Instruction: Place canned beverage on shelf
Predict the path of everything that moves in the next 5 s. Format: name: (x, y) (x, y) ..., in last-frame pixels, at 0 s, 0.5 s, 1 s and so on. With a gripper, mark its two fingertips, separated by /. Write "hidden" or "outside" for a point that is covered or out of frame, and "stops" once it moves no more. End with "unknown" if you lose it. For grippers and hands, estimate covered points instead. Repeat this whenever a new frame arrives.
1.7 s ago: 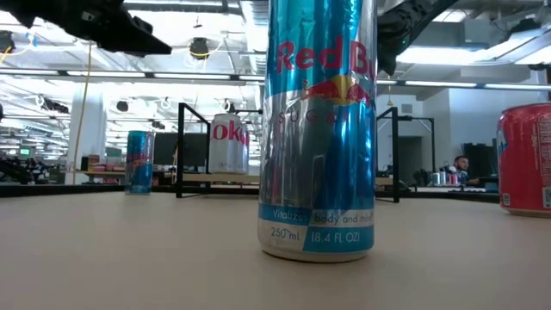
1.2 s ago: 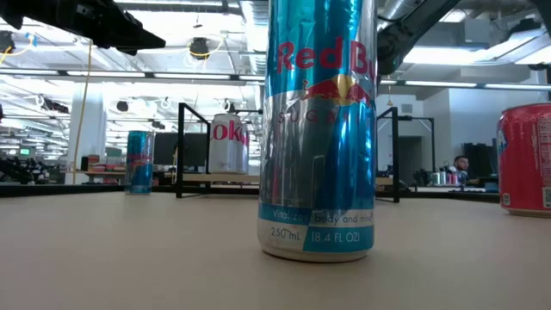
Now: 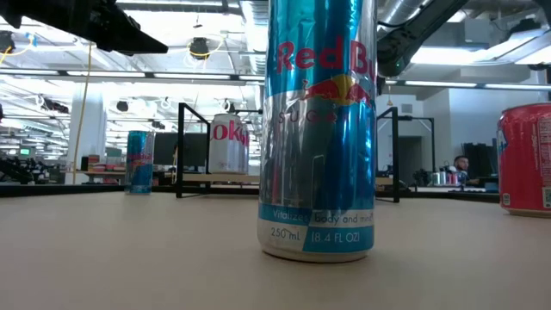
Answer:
robot's left gripper: (169, 49)/(169, 49) (169, 49)/(169, 49) (169, 49)/(169, 49) (168, 53)/(167, 53) (178, 33)/(178, 33) (180, 27)/(180, 27) stops
robot's right gripper: (280, 137)/(281, 137) (277, 136)/(277, 136) (277, 135)/(278, 136) (277, 113)/(277, 113) (372, 23)/(372, 25) outside outside outside outside outside outside

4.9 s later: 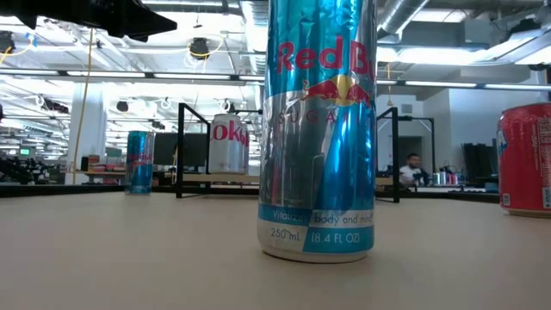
silver Diet Coke can: hidden (548, 186) (548, 186) (544, 186) (534, 179) (487, 141) (382, 82) (306, 100) (275, 121) (275, 131) (276, 138)
robot's left gripper: (178, 25)/(178, 25) (177, 29)/(177, 29) (177, 29)/(177, 29) (177, 29)/(177, 29) (177, 31)/(177, 31) (176, 33)/(176, 33) (175, 38)/(175, 38) (176, 43)/(176, 43) (174, 48)/(174, 48) stops
robot's right gripper: outside outside outside outside outside (539, 181)/outside (324, 109)/(340, 123) (268, 110)/(280, 120) (255, 148)/(274, 150) (257, 159)/(276, 160) (257, 165)/(278, 166)

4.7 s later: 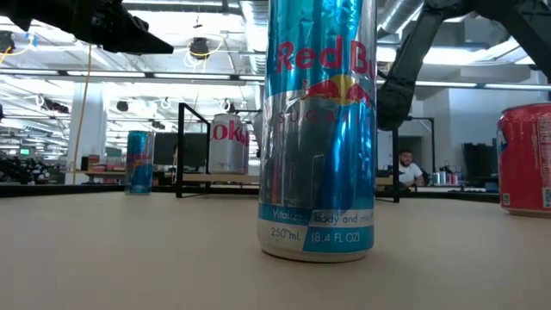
silver Diet Coke can: (275, 132) (277, 142) (279, 146) hidden hidden hidden hidden hidden hidden hidden hidden
robot's left gripper: (174, 50)/(174, 50) (174, 50)/(174, 50) (174, 50)/(174, 50) (174, 50)/(174, 50) (174, 49)/(174, 49) (174, 49)/(174, 49) (176, 45)/(176, 45) (178, 37)/(178, 37) (178, 38)/(178, 38) (176, 44)/(176, 44) (175, 43)/(175, 43)
robot's right gripper: (257, 160)/(277, 162) (257, 167)/(279, 168) (257, 164)/(279, 164) (253, 140)/(275, 140) (260, 82)/(282, 87) (291, 105)/(310, 106) (299, 167)/(302, 166) (286, 169)/(286, 169) (280, 153)/(280, 153) (275, 139)/(275, 140) (277, 131)/(278, 132)

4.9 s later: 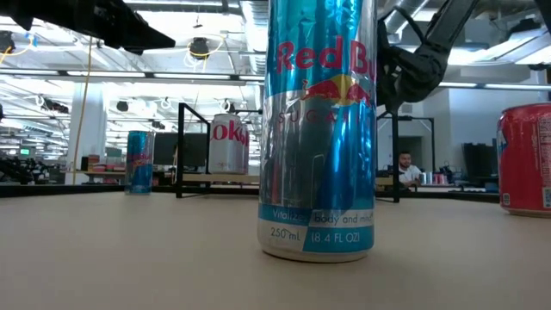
robot's left gripper: (176, 43)/(176, 43) (174, 46)/(174, 46) (175, 43)/(175, 43) (174, 46)/(174, 46) (173, 46)/(173, 46) (173, 47)/(173, 47) (169, 56)/(169, 56) (147, 102)/(147, 102) (140, 120)/(147, 114) (101, 17)/outside outside
robot's right gripper: (279, 130)/(280, 131) (287, 151)/(287, 151) (268, 141)/(269, 141) (257, 130)/(258, 130) (263, 128)/(263, 128) (265, 129)/(266, 129) (291, 79)/(292, 80) (341, 42)/(341, 42) (363, 58)/(363, 59) (332, 56)/(332, 57) (298, 74)/(299, 75)

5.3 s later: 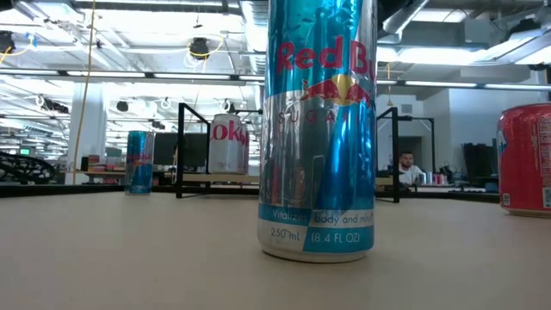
red strawberry Fanta can: hidden hidden hidden hidden hidden hidden hidden (124, 120) (182, 134) (190, 150) (188, 153)
robot's left gripper: outside outside outside outside outside outside (24, 79)/outside (168, 96)/(121, 75) (206, 120)/(177, 100) (206, 141)/(177, 117) (199, 110)/(169, 82)
robot's right gripper: (297, 68)/(298, 69) (299, 72)/(299, 72) (298, 71)/(299, 72) (296, 67)/(296, 68) (296, 67)/(297, 68) (326, 50)/(326, 51) (358, 35)/(357, 35) (353, 86)/(352, 86) (331, 97)/(331, 98) (322, 101)/(322, 101) (315, 85)/(315, 85)

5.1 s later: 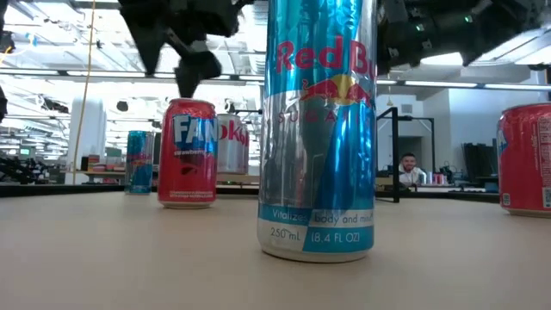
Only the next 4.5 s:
red strawberry Fanta can: (188, 153) (188, 153) (188, 153) (188, 153) (188, 153) (200, 130) (251, 88) hidden hidden hidden
robot's left gripper: (186, 105)/(155, 78) (158, 88)/(126, 60) (169, 90)/(138, 67) (169, 94)/(144, 72) (169, 93)/(144, 70) (167, 96)/(141, 73) (158, 106)/(132, 82) (155, 110)/(128, 88) (145, 121)/(122, 100) (144, 123)/(120, 102)
robot's right gripper: (310, 77)/(310, 78) (278, 39)/(279, 44) (200, 69)/(209, 85) (174, 94)/(190, 109) (172, 109)/(190, 120) (171, 119)/(187, 128) (234, 53)/(240, 67) (303, 95)/(310, 101) (307, 126)/(315, 130) (297, 137)/(305, 139)

